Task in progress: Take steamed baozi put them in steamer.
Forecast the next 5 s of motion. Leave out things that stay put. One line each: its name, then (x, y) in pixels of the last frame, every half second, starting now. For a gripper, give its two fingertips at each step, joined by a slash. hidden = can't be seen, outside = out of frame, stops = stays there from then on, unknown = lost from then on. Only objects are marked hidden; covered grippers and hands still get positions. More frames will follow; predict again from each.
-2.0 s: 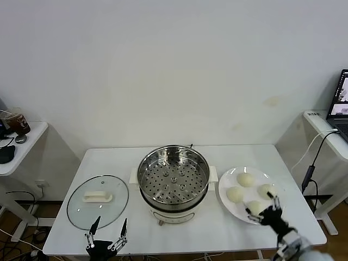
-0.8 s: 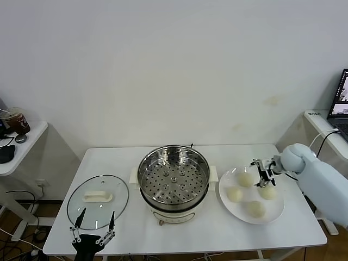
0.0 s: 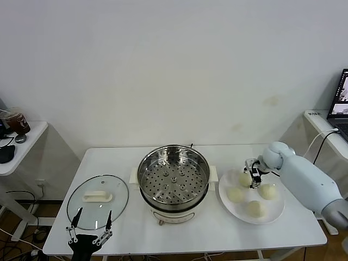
white baozi: (246, 179) (245, 175) (234, 146) (194, 140) (173, 157) (172, 163) stops
robot's left gripper: (82, 208)/(110, 211) (80, 206)/(109, 209) (78, 203)/(107, 206) (69, 199)/(99, 202) (63, 197)/(94, 199) (63, 197)/(94, 199) (64, 195)/(95, 197) (66, 191)/(97, 193) (65, 192)/(95, 194) (63, 194)/(94, 196) (61, 195)/(92, 197)
robot's right gripper: (244, 173)/(248, 187) (244, 172)/(247, 182) (234, 141)/(239, 152) (184, 138)/(193, 148) (168, 156)/(180, 161) (167, 163)/(180, 167) (165, 154)/(184, 161) (212, 140)/(224, 158) (243, 167)/(251, 186) (239, 181)/(246, 199) (231, 184)/(237, 202)

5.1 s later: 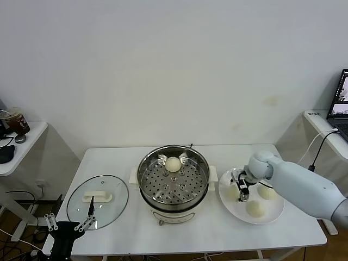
white baozi: (234, 193) (237, 185) (226, 147) (180, 157) (158, 172) (153, 177) stops
white baozi: (256, 209) (256, 209) (256, 209) (256, 209) (256, 209) (256, 209) (256, 209) (256, 209) (256, 209) (255, 208) (256, 202)
robot's left gripper: (61, 195)/(92, 197) (61, 193)/(92, 195) (67, 188)/(97, 191) (66, 188)/(96, 190) (64, 189)/(94, 190) (64, 189)/(94, 191) (70, 186)/(99, 188) (72, 187)/(102, 190) (68, 190)/(98, 193) stops
robot's right gripper: (231, 184)/(237, 201) (234, 181)/(238, 192) (223, 143)/(227, 156) (178, 151)/(181, 165) (158, 167)/(160, 180) (152, 169)/(154, 186) (184, 153)/(190, 173) (247, 172)/(255, 193) (258, 191)/(267, 212) (252, 196)/(259, 215) (252, 202)/(256, 213)

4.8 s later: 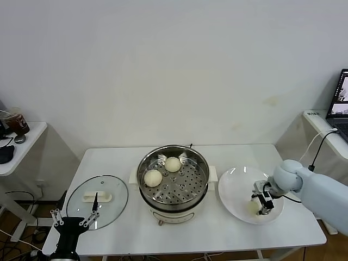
white baozi: (255, 207) (257, 193) (234, 186) (196, 182) (172, 186) (171, 193) stops
robot's left gripper: (66, 191)/(96, 193) (65, 190)/(96, 192) (64, 187)/(94, 189) (60, 188)/(91, 189) (55, 188)/(87, 189) (56, 189)/(87, 190) (57, 187)/(89, 188) (63, 184)/(94, 186) (67, 185)/(97, 188) (67, 186)/(97, 189) (66, 188)/(96, 190)
robot's right gripper: (251, 200)/(256, 214) (253, 198)/(257, 208) (242, 157)/(247, 166) (190, 161)/(198, 168) (166, 185)/(176, 189) (165, 197)/(177, 199) (163, 176)/(184, 182) (206, 145)/(223, 161) (256, 155)/(265, 174) (268, 174)/(275, 193) (264, 180)/(270, 197)

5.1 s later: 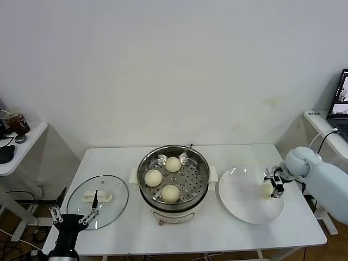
white baozi: (269, 190) (269, 191) (262, 170) (215, 162) (193, 169) (194, 176) stops
robot's left gripper: (65, 188)/(96, 191) (65, 188)/(95, 190) (65, 184)/(95, 187) (66, 181)/(96, 184) (64, 182)/(94, 184) (64, 183)/(94, 185) (63, 182)/(94, 184) (65, 181)/(95, 183) (68, 183)/(98, 185) (68, 185)/(97, 187) (82, 191)/(100, 202)
robot's right gripper: (264, 181)/(269, 197) (265, 188)/(268, 195) (262, 170)/(265, 178) (217, 146)/(220, 155) (191, 162)/(194, 171) (192, 170)/(194, 179) (190, 168)/(193, 183) (190, 153)/(191, 174) (200, 130)/(190, 151) (230, 143)/(210, 156) (286, 175)/(260, 178)

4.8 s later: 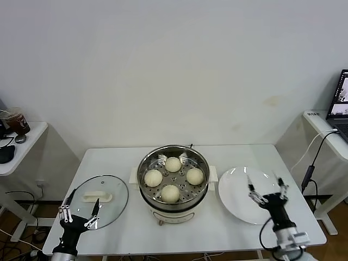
glass lid with white handle: (98, 202) (98, 202) (98, 202) (98, 202) (95, 201) (85, 195) (96, 180) (133, 171) (161, 171) (172, 172) (173, 174)
robot's left gripper: (72, 189)/(97, 196) (91, 191)/(99, 204) (91, 183)/(94, 196) (92, 180)/(94, 192) (94, 183)/(95, 188) (85, 180)/(86, 181) (75, 159)/(76, 160) (117, 149)/(118, 151) (156, 145)/(157, 147) (166, 149)/(166, 150) (169, 151)/(169, 153)
robot's right gripper: (268, 165)/(244, 171) (299, 184)/(271, 185) (305, 191)/(276, 191) (306, 193)/(277, 193) (303, 194)/(274, 194) (298, 195)/(270, 196) (284, 199)/(259, 201) (257, 205)/(236, 209) (249, 208)/(228, 213) (247, 209)/(226, 214) (246, 210)/(225, 216)

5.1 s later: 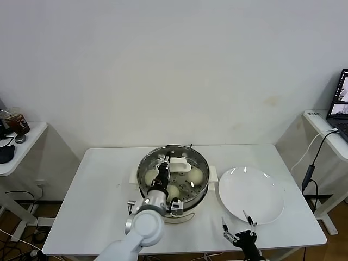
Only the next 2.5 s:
robot's left gripper: (169, 152)/(169, 154) (168, 153)/(169, 156) (166, 153)/(173, 167) (134, 175)/(158, 189) (99, 209)/(126, 213) unknown

